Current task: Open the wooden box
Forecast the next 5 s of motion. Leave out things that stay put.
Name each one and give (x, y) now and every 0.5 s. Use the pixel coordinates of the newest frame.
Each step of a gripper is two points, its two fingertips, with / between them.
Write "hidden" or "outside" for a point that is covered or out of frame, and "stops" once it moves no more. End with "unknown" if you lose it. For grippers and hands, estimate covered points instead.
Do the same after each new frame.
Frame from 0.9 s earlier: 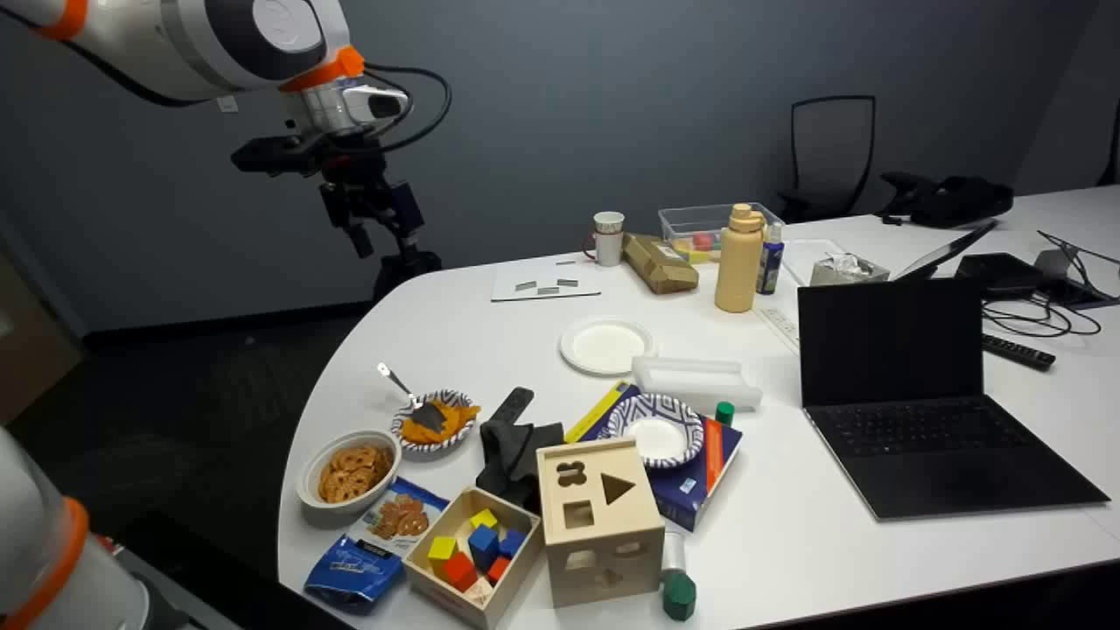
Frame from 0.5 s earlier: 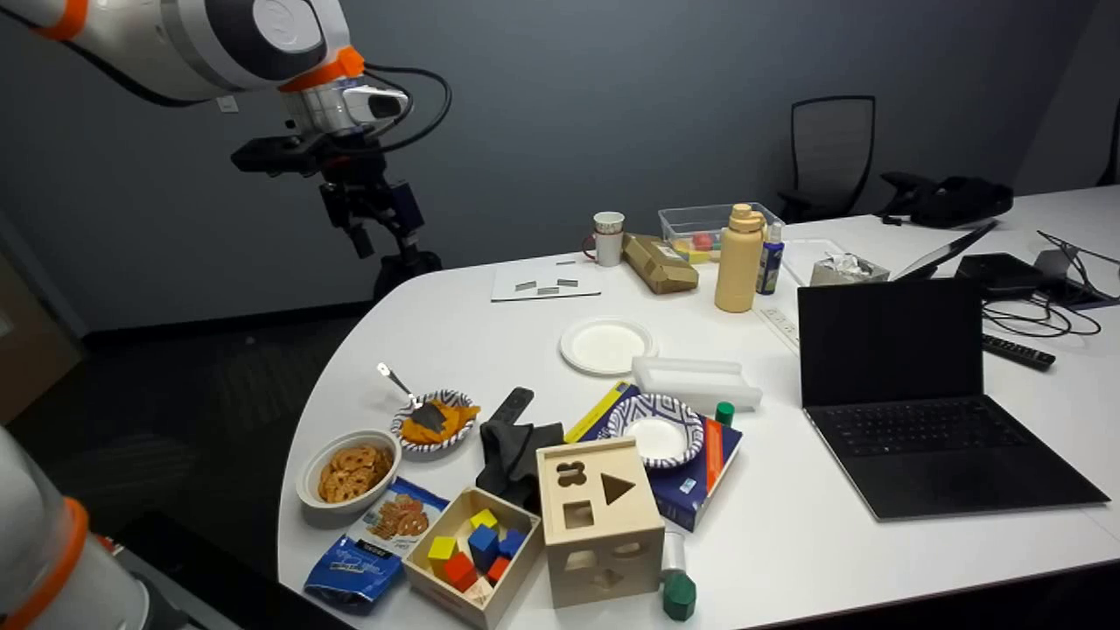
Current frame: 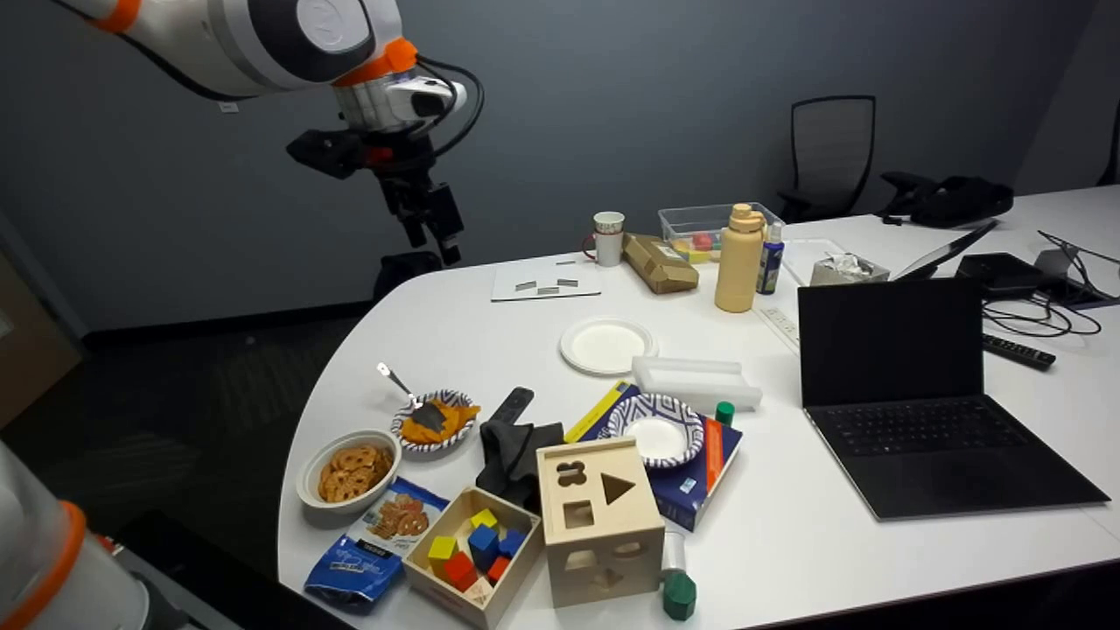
wooden box lid with shape cutouts: (597, 488) (597, 488) (597, 488) (597, 488) (597, 488) (597, 488) (597, 488) (597, 488) (599, 488) (611, 486) (623, 485)
gripper: (454, 262)/(422, 247) (511, 310)/(495, 279) (547, 376)/(552, 335) (550, 441)/(573, 405) (545, 475)/(567, 442) (552, 492)/(570, 460) (550, 507)/(568, 473) (549, 511)/(567, 477) (559, 517)/(576, 482) (573, 522)/(589, 484) (584, 517)/(598, 476)

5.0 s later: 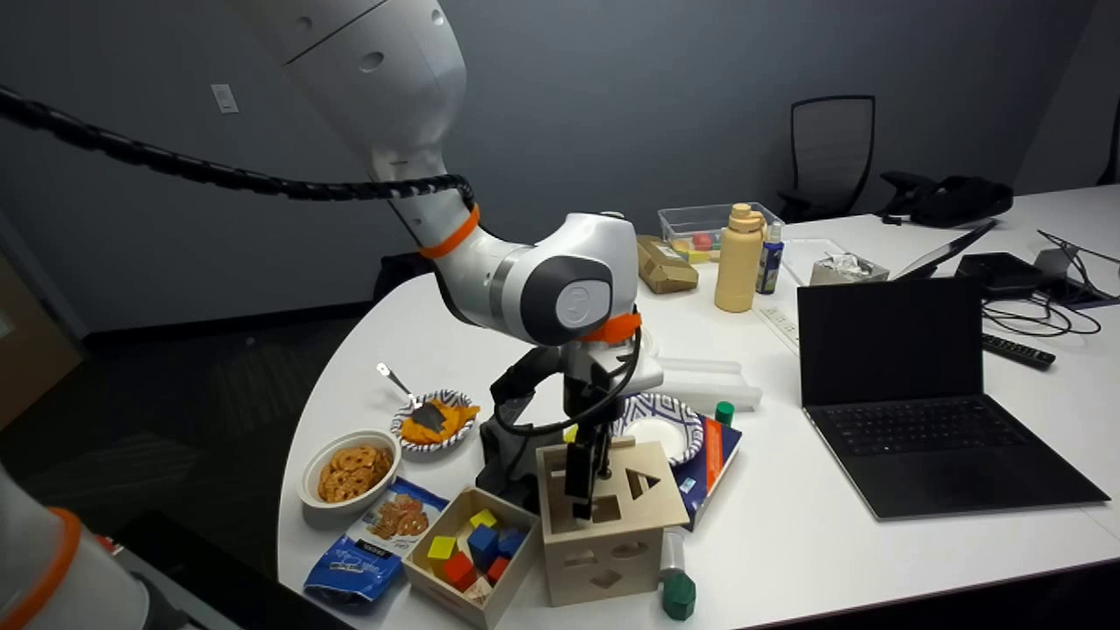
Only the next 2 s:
wooden box lid with shape cutouts: (623, 485) (632, 484) (641, 483) stops
gripper: (584, 517)/(598, 476) (597, 512)/(610, 471) (605, 513)/(617, 471) (606, 512)/(616, 469) (618, 505)/(626, 460)

